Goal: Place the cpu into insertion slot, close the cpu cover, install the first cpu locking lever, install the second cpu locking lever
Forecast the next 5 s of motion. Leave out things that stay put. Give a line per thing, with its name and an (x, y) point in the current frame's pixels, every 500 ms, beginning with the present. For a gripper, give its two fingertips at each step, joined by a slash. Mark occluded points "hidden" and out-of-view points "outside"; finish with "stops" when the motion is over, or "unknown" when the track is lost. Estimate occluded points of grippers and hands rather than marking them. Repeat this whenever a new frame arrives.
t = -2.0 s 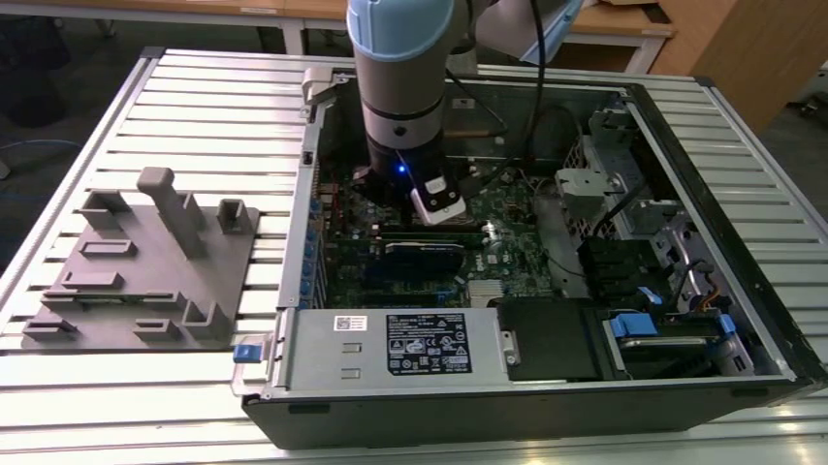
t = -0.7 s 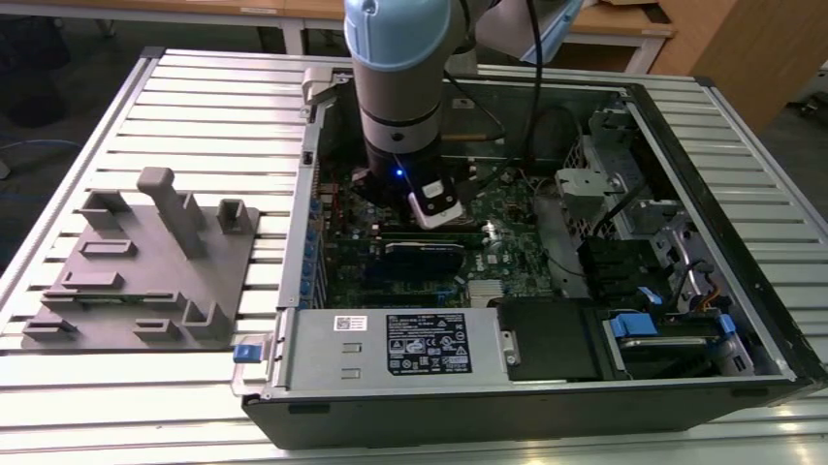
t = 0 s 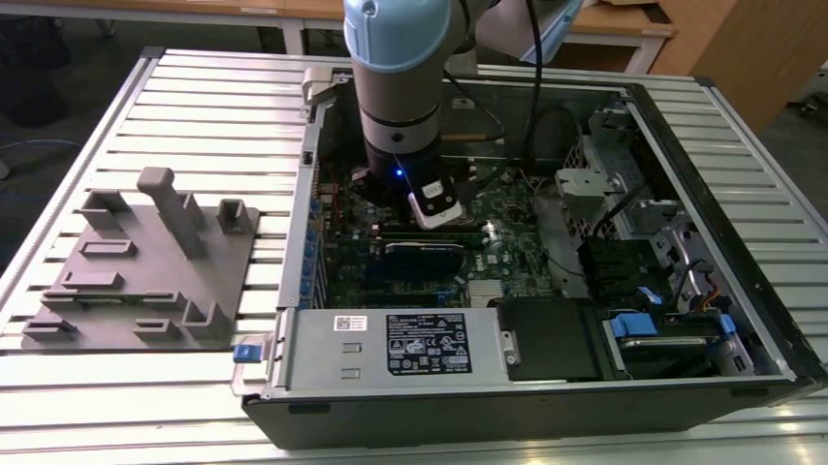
gripper: (407, 222)/(406, 222) (407, 221)/(406, 221) (407, 220)/(406, 220) (407, 220)/(406, 220) (407, 215)/(407, 215) (408, 208)/(407, 208) (409, 201)/(409, 201) (410, 198)/(410, 198) (415, 204)/(414, 204) (422, 208)/(421, 208) (428, 210)/(427, 210)

